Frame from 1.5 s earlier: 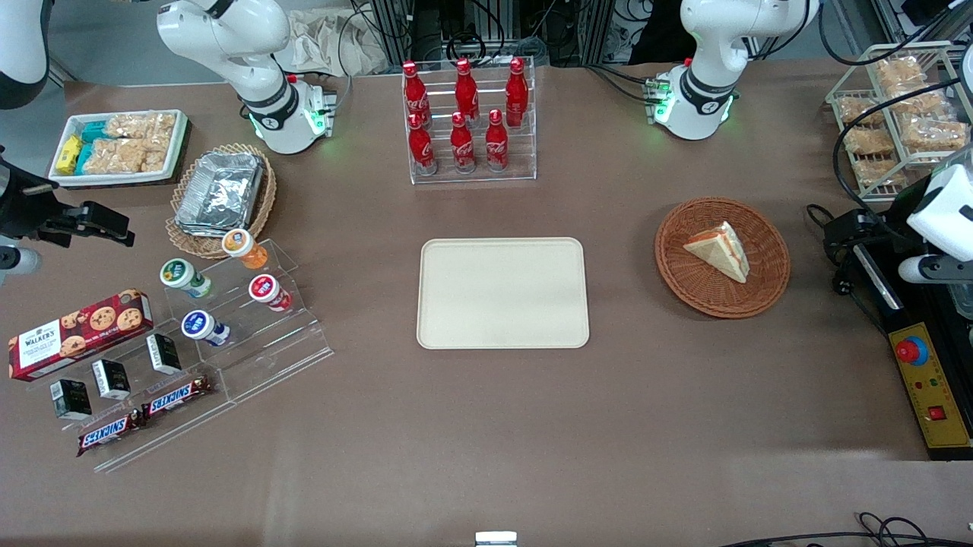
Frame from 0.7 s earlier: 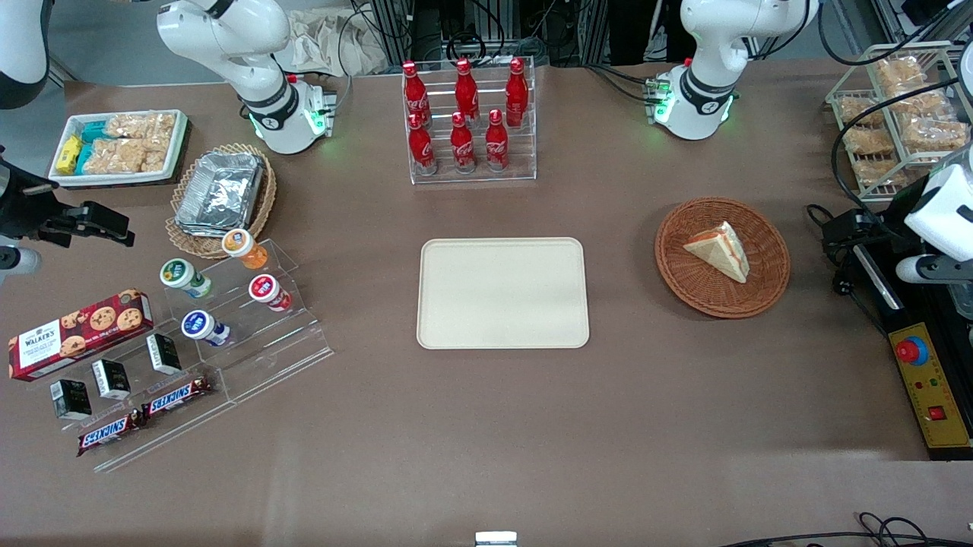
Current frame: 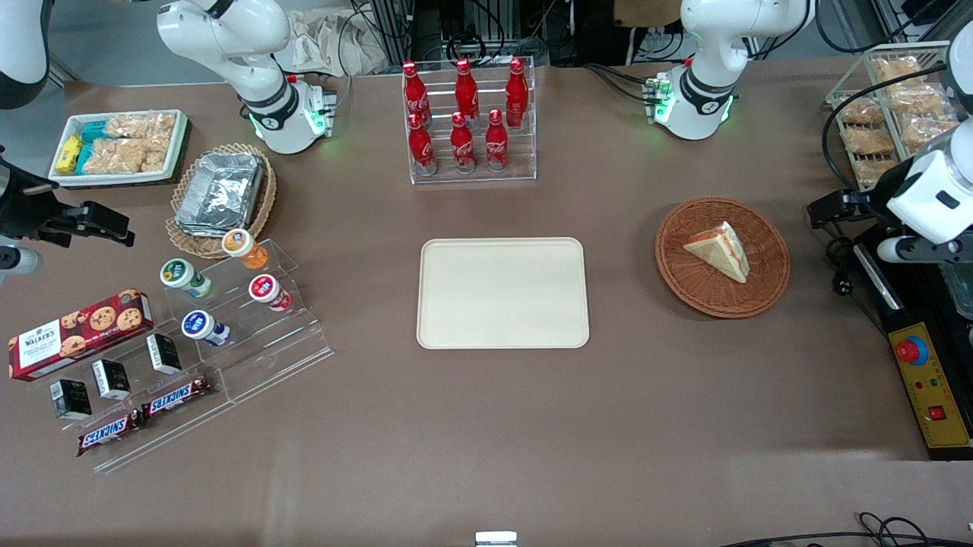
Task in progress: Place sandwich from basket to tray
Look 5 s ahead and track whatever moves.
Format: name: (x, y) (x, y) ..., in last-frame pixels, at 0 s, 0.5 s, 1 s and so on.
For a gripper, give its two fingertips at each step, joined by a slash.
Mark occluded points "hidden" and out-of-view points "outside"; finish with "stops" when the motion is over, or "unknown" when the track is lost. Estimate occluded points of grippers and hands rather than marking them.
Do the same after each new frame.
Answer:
triangular sandwich: (721, 251) (721, 251) (721, 251) (721, 251) (721, 251) (721, 251) (721, 251) (730, 252) (744, 253) (755, 254) (740, 259)
gripper: (813, 224)/(873, 222) (778, 222)/(828, 211) (744, 233)/(784, 212) (724, 237)/(759, 216) (727, 245)/(754, 219) (716, 254)/(740, 226) (710, 259)/(731, 231) (715, 254)/(721, 245) (723, 255)/(729, 246) (753, 250)/(761, 241) (734, 253)/(744, 246)

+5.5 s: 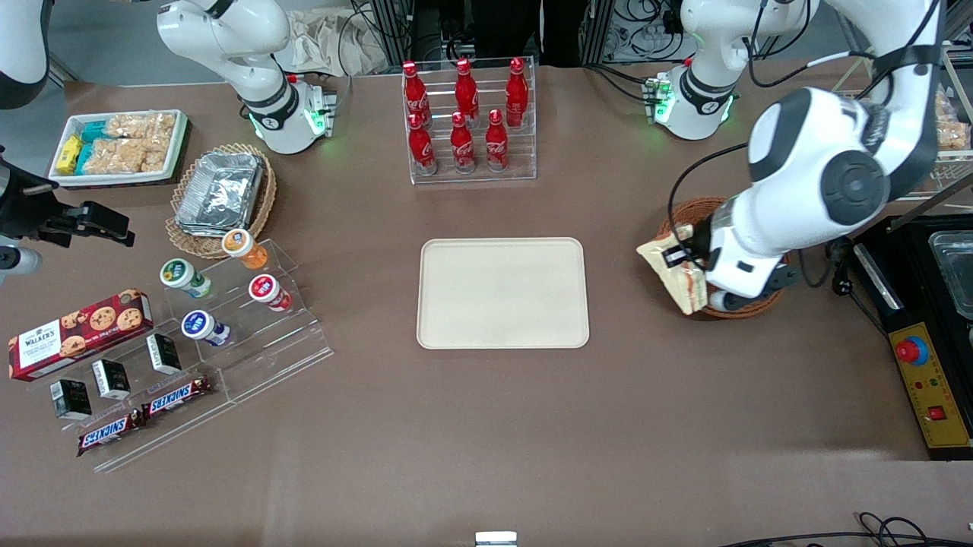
triangular sandwich: (678, 267) (622, 278) hidden hidden hidden hidden hidden hidden hidden hidden (569, 293)
gripper: (669, 260)/(681, 254) (615, 266)/(628, 263) (580, 276)/(592, 274) (568, 278)/(580, 277) (567, 280)/(577, 279) (564, 281)/(575, 280) (555, 282)/(584, 280) (550, 284)/(590, 282) (578, 286)/(623, 281) (634, 284)/(684, 277) (655, 289)/(706, 281)

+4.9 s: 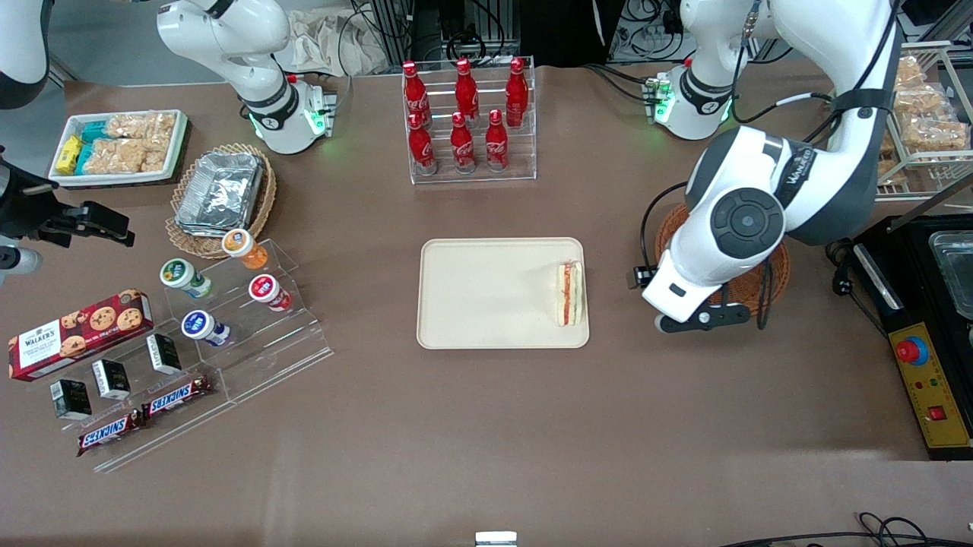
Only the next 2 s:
gripper: (644, 286)/(695, 278) (725, 288)/(781, 285) (800, 270)/(864, 269) (815, 265)/(881, 267) (815, 264)/(880, 265)

